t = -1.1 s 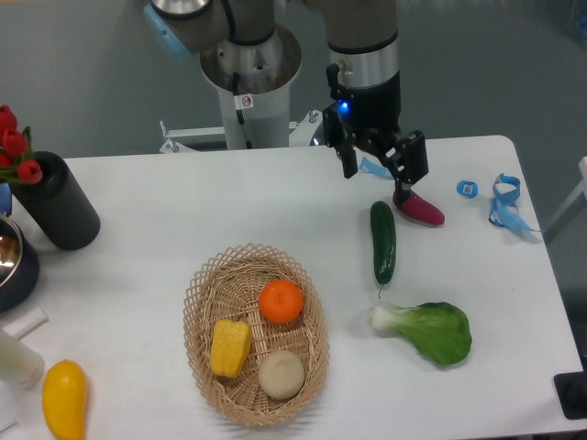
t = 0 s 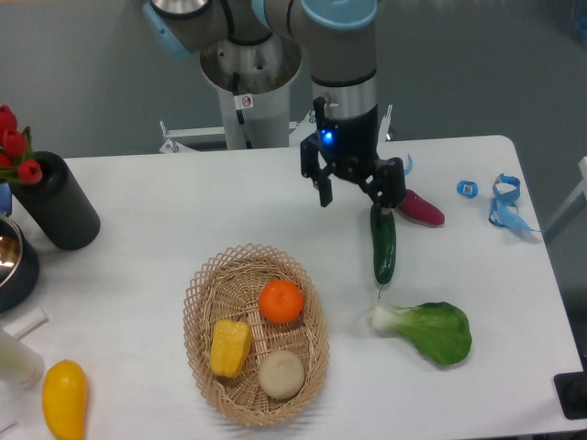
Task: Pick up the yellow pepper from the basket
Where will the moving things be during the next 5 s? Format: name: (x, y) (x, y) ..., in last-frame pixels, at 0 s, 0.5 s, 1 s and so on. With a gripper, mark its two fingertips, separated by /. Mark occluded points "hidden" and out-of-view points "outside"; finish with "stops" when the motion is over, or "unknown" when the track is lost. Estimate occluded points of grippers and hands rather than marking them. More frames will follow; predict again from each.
yellow pepper: (230, 347) (230, 347) (230, 347) (230, 347) (230, 347) (230, 348) (232, 352) (235, 355) (234, 355) (236, 357) (240, 360)
gripper: (380, 225)/(328, 207) (350, 258)/(294, 244) (333, 280)/(278, 266) (302, 307)/(247, 296) (277, 333)/(223, 323) (263, 345)/(214, 330) (259, 347)/(211, 331) (258, 344)/(209, 328) (258, 348)/(209, 332) (252, 351)/(219, 340) (243, 354)/(234, 351)

